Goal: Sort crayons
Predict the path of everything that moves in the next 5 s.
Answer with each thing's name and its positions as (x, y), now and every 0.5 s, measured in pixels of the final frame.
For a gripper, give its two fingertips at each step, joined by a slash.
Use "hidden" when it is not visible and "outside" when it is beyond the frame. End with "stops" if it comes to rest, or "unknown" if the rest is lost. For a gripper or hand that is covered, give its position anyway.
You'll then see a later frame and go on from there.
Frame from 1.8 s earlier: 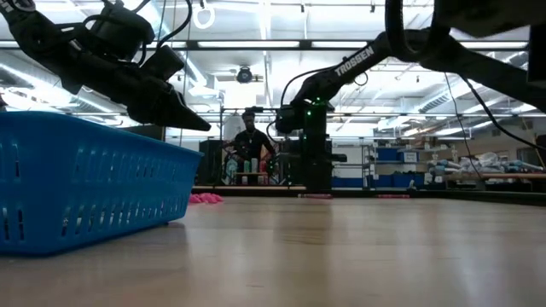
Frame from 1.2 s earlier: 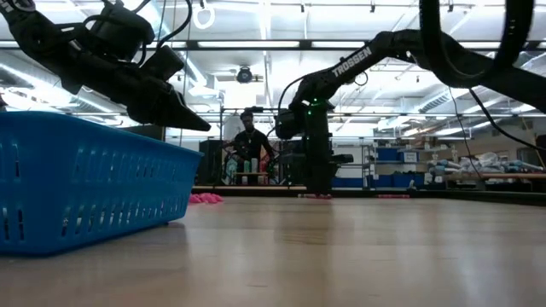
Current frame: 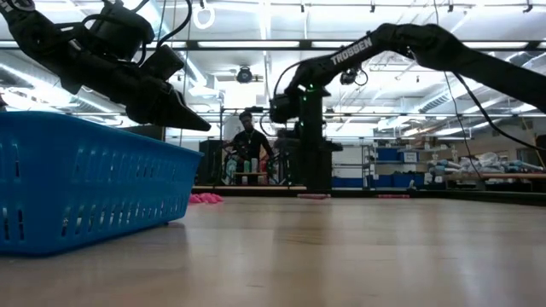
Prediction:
robot's right gripper: (308, 182)/(310, 182) (294, 177)/(299, 177) (295, 187)/(306, 185) (303, 186)/(315, 185) (304, 195)/(316, 196) (305, 191)/(317, 191) (298, 188)/(310, 188) (290, 186)/(302, 188) (288, 183)/(296, 184) (298, 190)/(298, 190) (302, 191)/(302, 191)

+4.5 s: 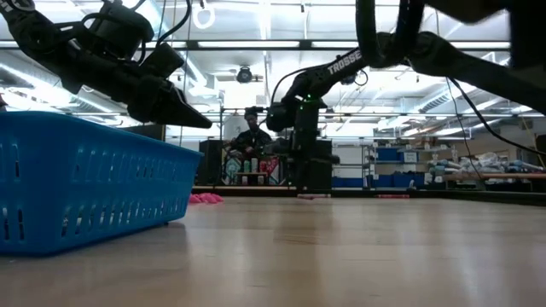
light pink crayon: (305, 196) (305, 196) (305, 196) (279, 197) (252, 197) hidden hidden hidden hidden hidden hidden
robot's left gripper: (212, 125)/(210, 126) (212, 123)/(210, 124) (212, 123)/(210, 124) (212, 124)/(210, 125) (212, 122)/(210, 122) (205, 145)/(205, 146) (197, 177)/(200, 179) (202, 188)/(204, 191) (204, 180)/(204, 185) (221, 173)/(216, 181) (222, 168)/(218, 177)
robot's right gripper: (298, 190)/(298, 190) (302, 191)/(302, 191) (304, 191)/(304, 191) (305, 200)/(305, 200) (305, 185)/(305, 185) (288, 167)/(288, 167) (254, 162)/(256, 163) (272, 158)/(275, 156) (281, 133)/(286, 130) (286, 123)/(290, 123) (290, 130)/(293, 130)

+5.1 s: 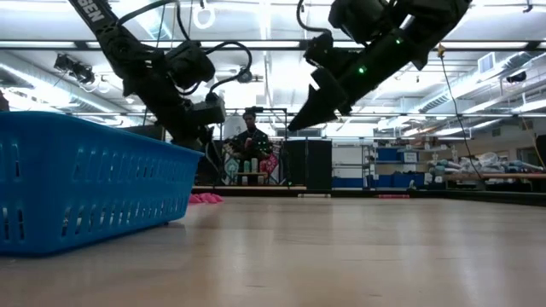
light pink crayon: hidden hidden hidden hidden hidden hidden hidden hidden (215, 198) (239, 175) (262, 152)
robot's left gripper: (221, 165)/(218, 175) (222, 158)/(219, 165) (221, 170)/(215, 174) (220, 176)/(212, 180) (221, 182)/(214, 187) (212, 185)/(199, 189) (219, 196)/(205, 200) (216, 199)/(210, 201) (213, 199)/(213, 199) (222, 172)/(221, 172) (249, 157)/(249, 157)
robot's right gripper: (289, 129)/(292, 130) (267, 118)/(270, 119) (269, 125)/(271, 126) (269, 128)/(270, 128) (271, 132)/(273, 132) (268, 128)/(269, 128) (266, 124)/(267, 125) (266, 124)/(267, 124) (268, 128)/(269, 128) (290, 136)/(290, 136) (288, 117)/(291, 119)

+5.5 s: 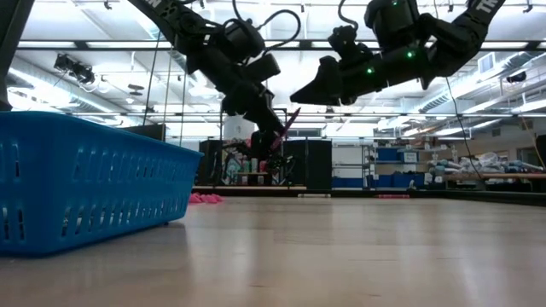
light pink crayon: (286, 129) (294, 116) (301, 107) (307, 105) (357, 91) (446, 78) hidden hidden hidden hidden hidden
robot's left gripper: (283, 132)/(283, 133) (299, 112)/(298, 112) (300, 110)/(300, 110) (287, 126)/(284, 125) (259, 127)/(253, 124) (245, 133)/(238, 129) (258, 128)/(255, 125) (270, 120)/(269, 116) (284, 119)/(282, 117) (246, 113)/(243, 111) (221, 120)/(217, 121)
robot's right gripper: (290, 99)/(297, 101) (290, 93)/(297, 95) (296, 99)/(297, 100) (297, 104)/(298, 104) (331, 76)/(329, 81) outside outside outside (462, 107)/(451, 116) (373, 151)/(373, 149) (339, 170)/(344, 170)

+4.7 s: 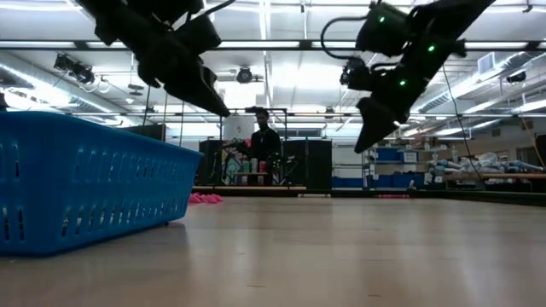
robot's left gripper: (229, 116)/(225, 114) (211, 118)/(208, 119) (209, 124)/(208, 124) (206, 127)/(206, 127) (212, 113)/(212, 113) stops
robot's right gripper: (357, 152)/(360, 150) (328, 172)/(334, 171) (327, 172)/(335, 173) (328, 170)/(336, 171) (326, 167)/(333, 168) (326, 175)/(334, 176) (344, 181)/(351, 181) (340, 182)/(348, 183) (332, 180)/(340, 182) (350, 182)/(358, 183) (380, 182)/(386, 182)

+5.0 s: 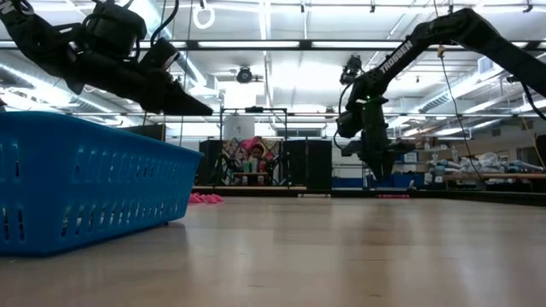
robot's right gripper: (380, 182)/(386, 182) (387, 189)/(392, 189) (392, 190)/(396, 190) (384, 187)/(385, 187) (380, 184)/(381, 184) (378, 183)/(379, 183) (379, 183)/(384, 184) (389, 190)/(394, 191) (388, 191)/(391, 191) stops

